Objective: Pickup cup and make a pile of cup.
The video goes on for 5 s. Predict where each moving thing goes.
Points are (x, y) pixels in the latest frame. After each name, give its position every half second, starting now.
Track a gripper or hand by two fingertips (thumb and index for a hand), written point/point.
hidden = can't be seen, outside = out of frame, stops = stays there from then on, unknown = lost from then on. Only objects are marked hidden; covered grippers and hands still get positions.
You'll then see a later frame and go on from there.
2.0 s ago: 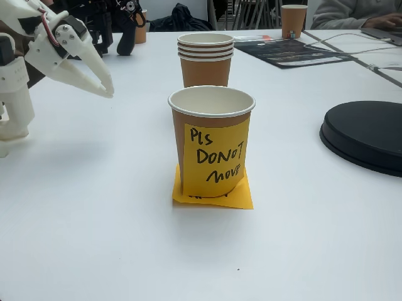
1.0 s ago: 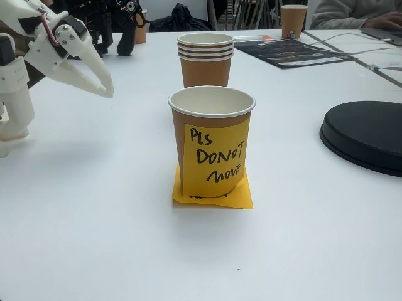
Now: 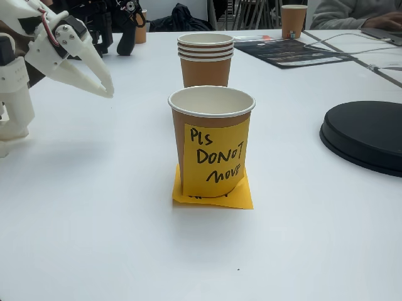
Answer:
white robot gripper: (111, 97)/(113, 92) (111, 97)/(113, 92) (111, 97)/(113, 92) (108, 101)/(110, 97) (115, 91)/(117, 87) (140, 58)/(142, 54) (165, 24)/(167, 21) (182, 7)/(185, 4) (189, 16)/(192, 11) (193, 25)/(196, 20) (192, 37)/(196, 32)
human hand on the left: outside (129, 26)/(139, 33) (130, 19)/(142, 24) (130, 13)/(143, 17) (130, 9)/(143, 14) outside outside outside outside outside outside

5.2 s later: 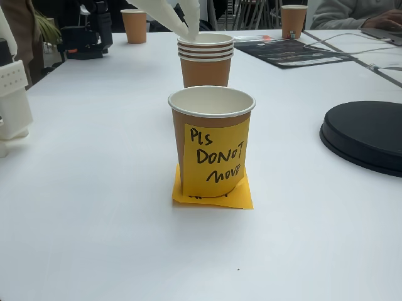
brown paper cup with yellow note: (211, 142) (211, 142) (211, 142) (211, 142) (211, 142) (211, 142) (211, 142) (211, 142) (211, 142) (209, 141) (199, 138)
white robot gripper: (192, 41)/(195, 36) (193, 49)/(197, 44) (192, 63)/(198, 58) (181, 68)/(226, 43) (157, 63)/(207, 41) (157, 76)/(207, 61) (162, 94)/(214, 86) (166, 111)/(218, 104) (166, 127)/(218, 117) (164, 139)/(207, 131) (165, 141)/(179, 138)

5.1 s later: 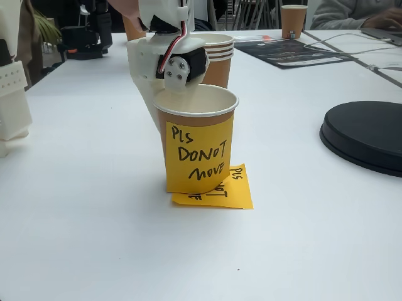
brown paper cup with yellow note: (197, 138) (201, 115) (213, 46) (202, 11) hidden hidden hidden hidden hidden (189, 9) (190, 10)
white robot gripper: (165, 141)/(173, 139) (170, 119)/(177, 116) (180, 56)/(187, 52) outside outside outside outside outside outside (162, 5)/(168, 1) (163, 7)/(169, 3)
human hand on the left: (147, 13)/(156, 21) (142, 2)/(152, 7) outside outside outside outside outside outside outside outside outside
human hand on the right: (394, 26)/(401, 24) (394, 26)/(401, 24) (394, 26)/(401, 24) (394, 26)/(401, 24) (391, 26)/(400, 25) (387, 26)/(398, 25) (384, 26)/(397, 26) outside outside outside outside

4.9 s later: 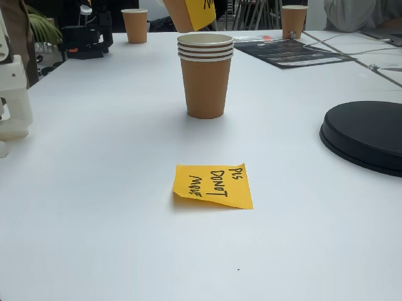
brown paper cup with yellow note: (189, 9) (193, 12) (199, 16) (199, 16) (195, 16) (187, 22) (195, 55) (195, 56) stops
stack of brown paper cups: (205, 75) (205, 75) (205, 77) (205, 77) (205, 77) (199, 76) stops
white robot gripper: (162, 6)/(168, 2) (168, 10)/(174, 6) (175, 19)/(180, 15) (175, 19)/(180, 15) (171, 18)/(177, 14) (165, 31)/(171, 26) (157, 32)/(190, 21) (157, 24)/(198, 3) (138, 24)/(178, 0) (130, 21)/(150, 0) (128, 21)/(138, 8)

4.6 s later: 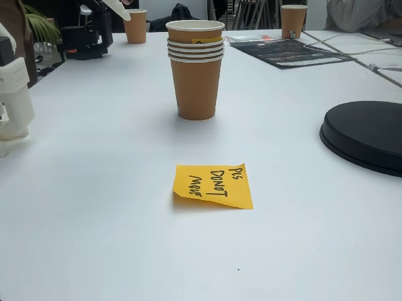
white robot gripper: (129, 20)/(144, 0) (128, 21)/(136, 11) (126, 31)/(129, 27) (120, 54)/(123, 50) (118, 67)/(121, 63) (117, 70)/(120, 65) (116, 72)/(119, 67) (114, 83)/(116, 79) (113, 91)/(116, 87) (113, 96)/(116, 92) (114, 97)/(116, 92)
human hand on the left: outside outside outside (131, 1)/(144, 5) (130, 2)/(144, 5) (130, 4)/(143, 8) (129, 5)/(142, 10) (129, 9)/(142, 14) (129, 13)/(142, 18) (130, 15)/(143, 21) (122, 17)/(136, 25)

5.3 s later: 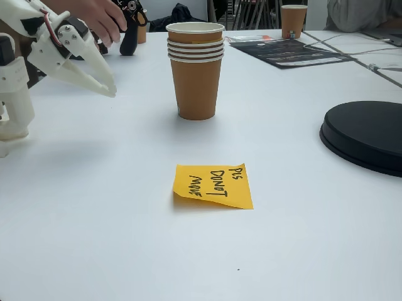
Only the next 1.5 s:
human hand on the left: (110, 19)/(125, 29) (151, 22)/(185, 29) (170, 22)/(213, 25) (173, 20)/(220, 19)

